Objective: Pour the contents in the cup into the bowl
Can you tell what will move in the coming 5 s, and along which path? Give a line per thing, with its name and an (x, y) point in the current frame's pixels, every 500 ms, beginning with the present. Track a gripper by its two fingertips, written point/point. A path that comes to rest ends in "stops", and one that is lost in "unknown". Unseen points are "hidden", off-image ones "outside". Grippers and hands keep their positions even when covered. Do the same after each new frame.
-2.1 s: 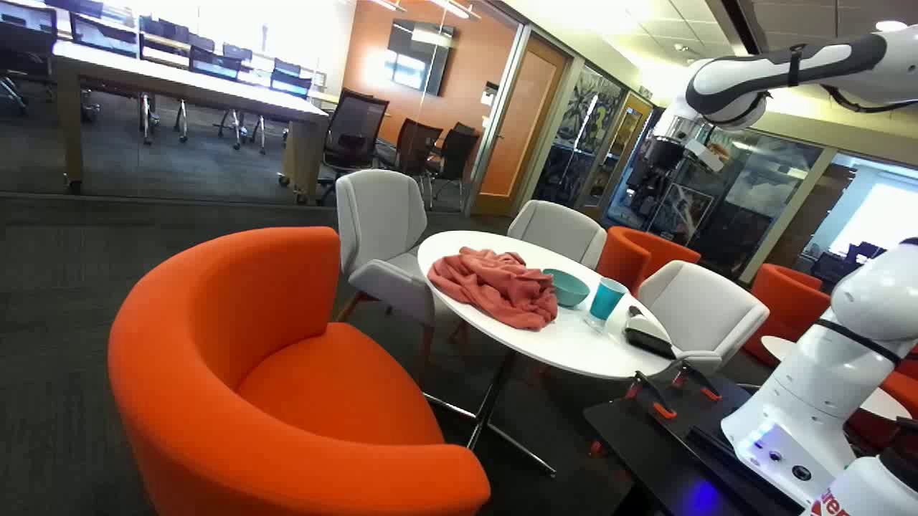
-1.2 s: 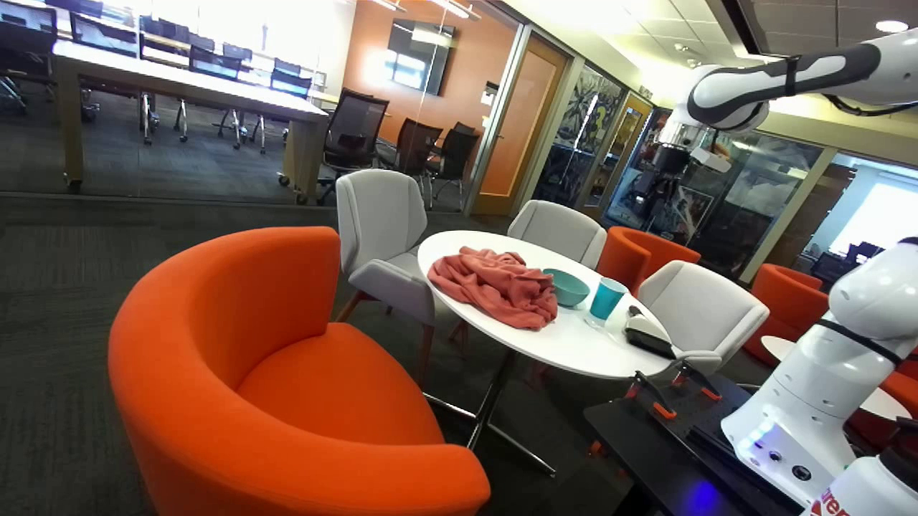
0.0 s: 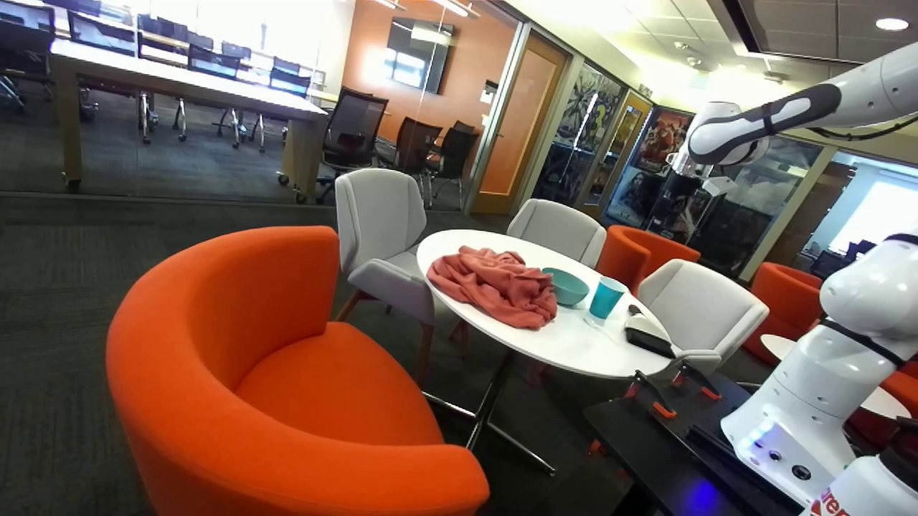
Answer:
teal plastic cup: (607, 298) (607, 298) (607, 298) (607, 298) (607, 298) (607, 298) (607, 298) (607, 298) (606, 296) (603, 290) (602, 274)
gripper: (667, 225)/(655, 231) (660, 233)/(654, 244) (638, 243)/(637, 254) (633, 245)/(633, 256) (617, 255)/(618, 265) (611, 263)/(613, 274) (609, 269)/(612, 281) (607, 272)/(610, 283) (605, 278)/(607, 284) (605, 278)/(605, 279) (606, 262)/(606, 262)

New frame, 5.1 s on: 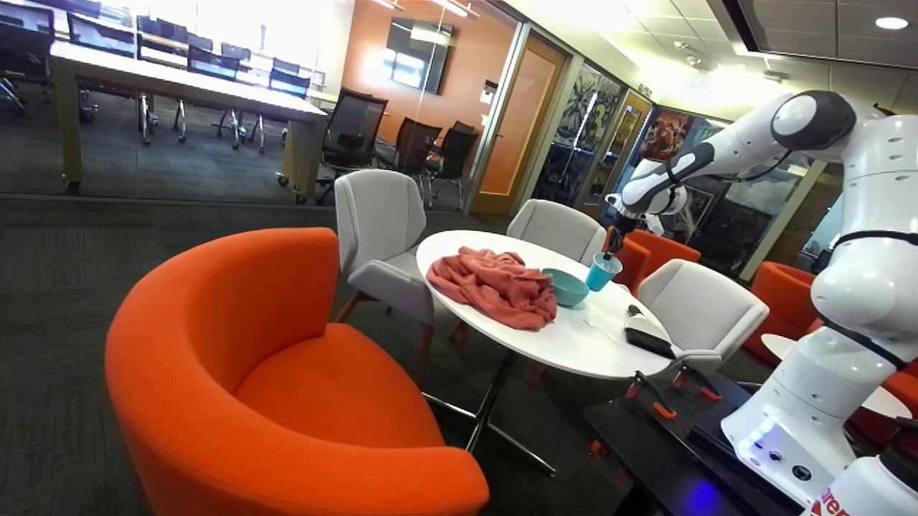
teal plastic cup: (602, 271) (598, 249) (592, 251) (587, 259) (590, 260) (597, 260) (600, 259) (593, 259) (590, 257) (590, 254) (590, 249)
gripper: (606, 258)/(606, 259) (604, 235)/(604, 236) (597, 236)/(597, 237) (587, 248)/(587, 249) (592, 248)/(591, 249) (595, 244)/(595, 246) (594, 246)/(594, 248) (584, 248)/(585, 249) (580, 245)/(580, 247) (574, 243)/(575, 245) (574, 241)/(574, 242)

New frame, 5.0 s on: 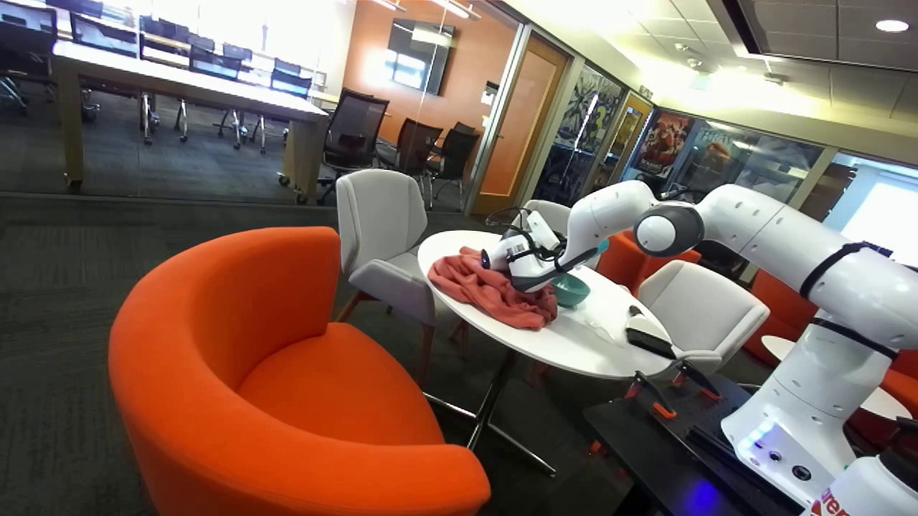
gripper: (574, 241)/(574, 242) (572, 238)/(573, 239) (571, 240)/(572, 241) (574, 238)/(575, 239) (578, 232)/(578, 233) (583, 233)/(583, 234) (590, 235)/(589, 236) (589, 237)/(588, 238) (594, 240)/(593, 240) (599, 243)/(598, 243) (621, 253)/(620, 252)

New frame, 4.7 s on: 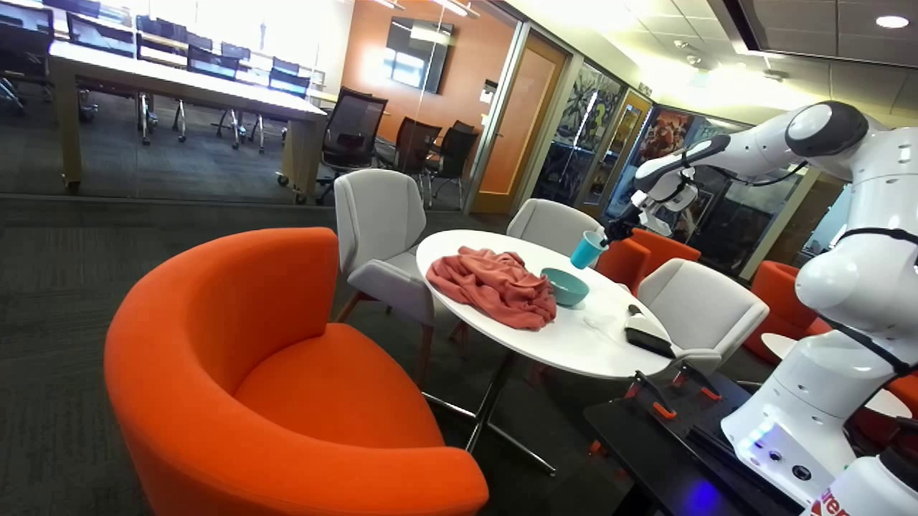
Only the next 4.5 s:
teal plastic cup: (588, 249) (611, 260) (607, 269) (596, 269) (581, 264) stops
gripper: (603, 246)/(602, 246) (627, 254)/(626, 254) (620, 261)/(619, 261) (608, 262)/(607, 261) (595, 259)/(594, 258) (588, 256)/(587, 255) (588, 261)/(587, 260) (591, 265)/(590, 264) (596, 266)/(587, 259) (611, 253)/(595, 245)

